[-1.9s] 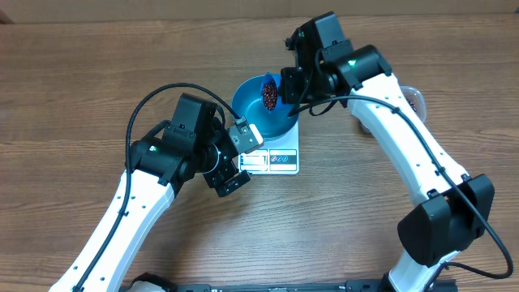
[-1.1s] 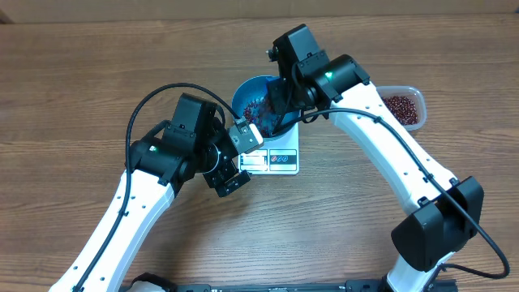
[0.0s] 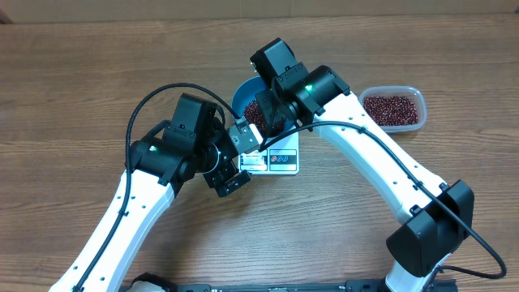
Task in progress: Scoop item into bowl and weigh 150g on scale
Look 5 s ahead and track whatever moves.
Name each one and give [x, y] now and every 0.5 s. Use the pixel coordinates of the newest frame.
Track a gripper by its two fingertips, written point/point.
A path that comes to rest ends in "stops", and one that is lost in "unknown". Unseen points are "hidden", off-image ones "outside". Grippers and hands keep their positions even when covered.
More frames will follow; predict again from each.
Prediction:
blue scoop: [274, 97] [273, 98] [273, 98] [275, 95] [316, 78] [390, 71] [397, 87] [389, 100] [386, 105] [385, 108] [385, 110]
robot's right gripper: [278, 100]/[278, 100] [276, 101]/[276, 101] [280, 100]/[280, 100] [278, 100]/[278, 100] [302, 72]/[302, 72] [391, 67]/[391, 67] [402, 82]/[402, 82] [391, 89]/[391, 89] [390, 97]/[390, 97] [391, 104]/[391, 104] [391, 109]/[391, 109]

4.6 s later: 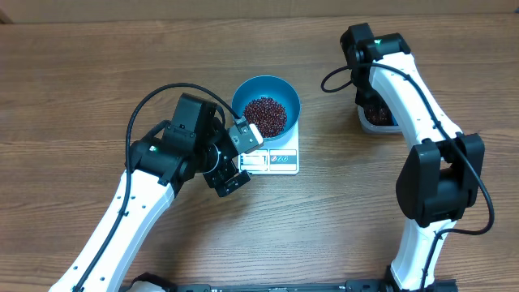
blue scoop: [384, 109] [385, 111] [385, 113] [387, 113] [388, 113] [390, 113] [391, 113] [392, 111] [393, 110] stops
robot's right gripper: [393, 103]/[393, 103] [390, 111]/[390, 111] [379, 112]/[379, 112] [375, 113]/[375, 113] [376, 110]/[376, 110] [382, 108]/[382, 108] [385, 110]/[385, 110] [388, 109]/[388, 109] [393, 109]/[393, 109] [398, 109]/[398, 109] [402, 108]/[402, 108]

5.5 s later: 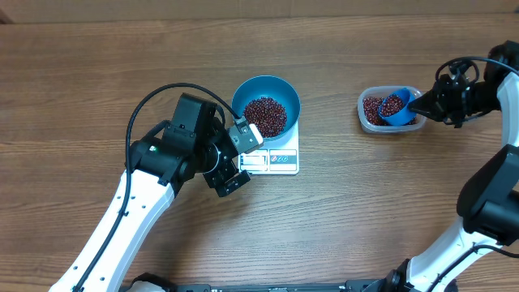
blue scoop: [401, 107] [397, 97] [389, 86] [364, 79] [327, 73] [296, 77] [279, 90] [274, 95] stops
robot's right gripper: [410, 108]/[410, 108] [409, 101]/[409, 101] [404, 92]/[404, 92] [378, 86]/[378, 86] [345, 78]/[345, 78] [304, 83]/[304, 83] [293, 92]/[293, 92] [284, 102]/[284, 102] [287, 98]/[287, 98] [280, 101]/[280, 101] [283, 101]/[284, 101]

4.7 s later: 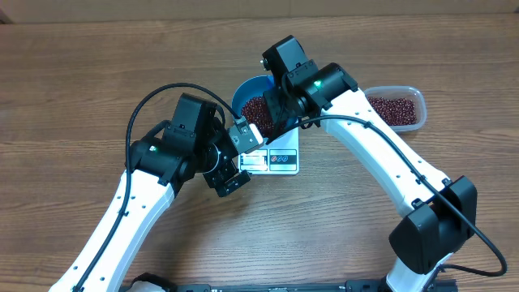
blue scoop: [276, 95] [275, 96] [275, 96] [276, 96] [278, 94] [293, 87] [324, 72] [405, 67] [399, 91] [393, 104] [392, 111]
robot's right gripper: [282, 102]/[282, 102] [284, 101]/[284, 101] [278, 105]/[278, 105] [281, 108]/[281, 108] [282, 108]/[282, 108] [281, 106]/[281, 106] [311, 86]/[311, 86] [391, 81]/[391, 81] [395, 93]/[395, 93] [388, 98]/[388, 98] [384, 105]/[384, 105]

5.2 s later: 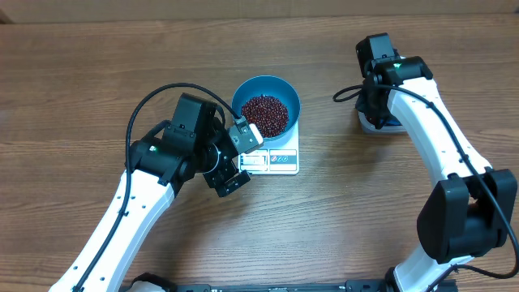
blue scoop: [391, 114] [398, 114] [394, 114] [391, 114] [390, 112] [391, 110] [394, 109] [402, 108] [413, 105] [411, 100] [394, 87]
robot's right gripper: [386, 110]/[386, 110] [395, 109]/[395, 109] [385, 114]/[385, 114] [376, 113]/[376, 113] [389, 112]/[389, 112] [387, 110]/[387, 110] [398, 111]/[398, 111] [401, 110]/[401, 110] [418, 108]/[418, 108] [413, 104]/[413, 104] [402, 95]/[402, 95]

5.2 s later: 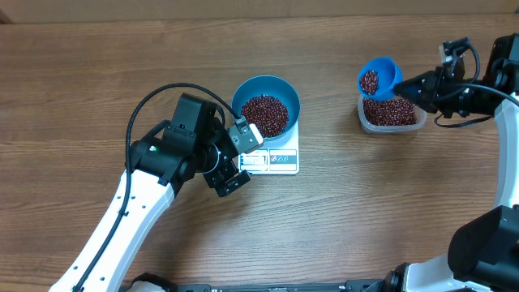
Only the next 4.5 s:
blue scoop: [384, 79] [342, 81] [307, 88] [287, 97] [287, 94] [285, 92] stops
robot's right gripper: [396, 90]/[396, 90] [364, 79]/[364, 79] [312, 98]/[312, 98] [293, 110]/[293, 110] [293, 102]/[293, 102] [293, 100]/[293, 99] [290, 104]/[290, 104] stops

